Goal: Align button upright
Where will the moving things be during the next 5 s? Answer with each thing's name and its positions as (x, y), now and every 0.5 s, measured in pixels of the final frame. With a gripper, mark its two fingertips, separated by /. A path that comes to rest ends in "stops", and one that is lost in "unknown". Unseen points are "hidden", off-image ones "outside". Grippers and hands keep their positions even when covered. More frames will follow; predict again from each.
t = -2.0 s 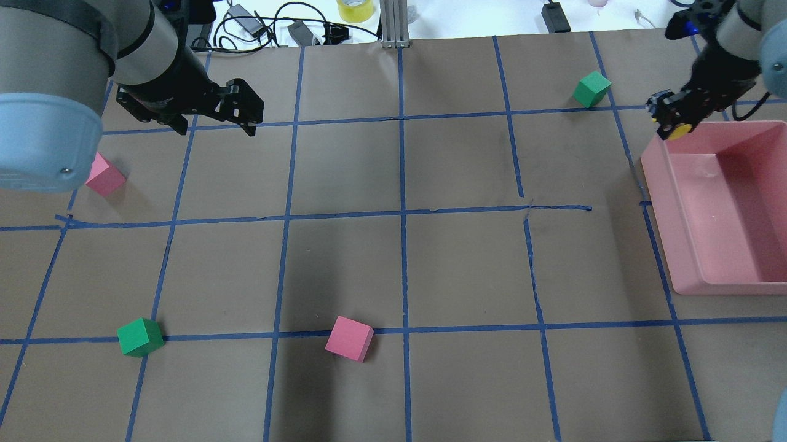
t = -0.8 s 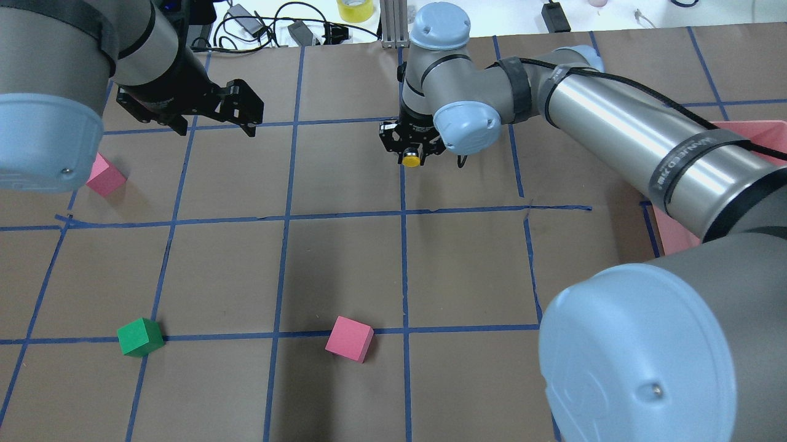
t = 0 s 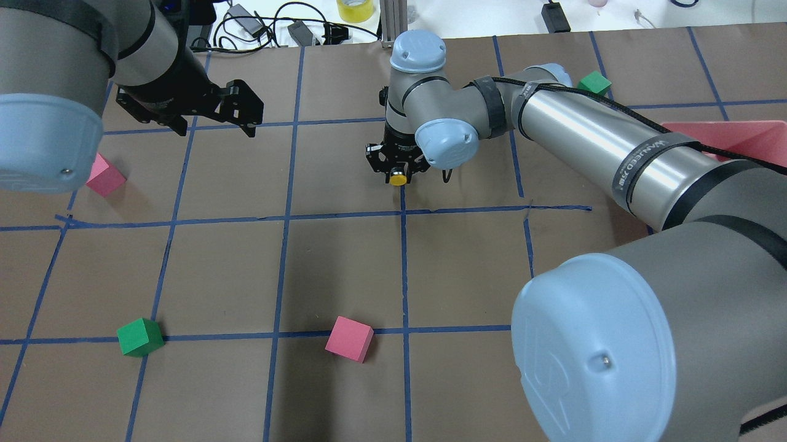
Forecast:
robot's left gripper: (187, 130)/(250, 131) (189, 135)/(252, 135) (202, 149)/(262, 150) (224, 172)/(278, 173) (242, 203)/(292, 203) (282, 216)/(328, 215) (317, 209)/(357, 206) (349, 191)/(387, 189) (367, 184)/(403, 181) (373, 185)/(405, 183) (380, 184)/(398, 182)
robot's right gripper: (387, 180)/(406, 180) (382, 184)/(400, 184) (377, 181)/(404, 182) (383, 171)/(428, 169) (460, 156)/(508, 151) (523, 143)/(578, 138) (537, 144)/(598, 139) (539, 148)/(603, 148) (529, 156)/(596, 155) (523, 160)/(590, 159) (525, 160)/(591, 159)

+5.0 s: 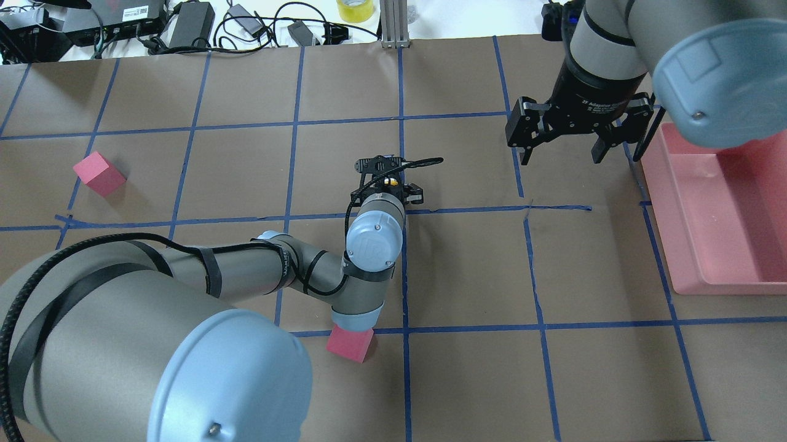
yellow and black push button: (390, 174) hidden (373, 160) (381, 171) (396, 193) (399, 197) stops
robot's left gripper: (380, 183)/(398, 182) (377, 171)/(395, 171) (360, 159)/(379, 158) (372, 178)/(392, 172) (388, 205)/(405, 191) (398, 196)/(411, 180) (398, 204)/(410, 189) (394, 209)/(412, 187) (350, 183)/(384, 154) (280, 159)/(329, 141) (225, 143)/(283, 145)
robot's right gripper: (525, 160)/(591, 159) (523, 160)/(589, 160) (526, 160)/(591, 159) (532, 159)/(598, 157) (534, 157)/(600, 155) (532, 150)/(598, 148) (534, 148)/(599, 146) (535, 147)/(600, 144) (530, 145)/(595, 144) (522, 145)/(588, 146) (521, 151)/(586, 151)

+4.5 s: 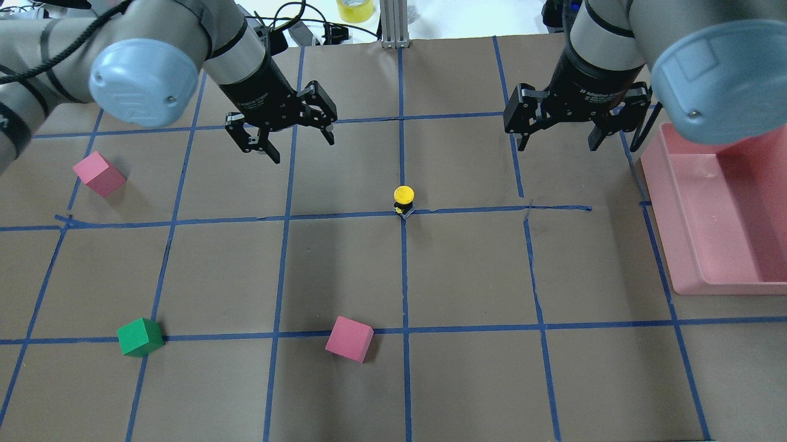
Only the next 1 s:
robot's left gripper: (280, 159)/(329, 141) (225, 143)/(283, 145) (198, 130)/(260, 135)

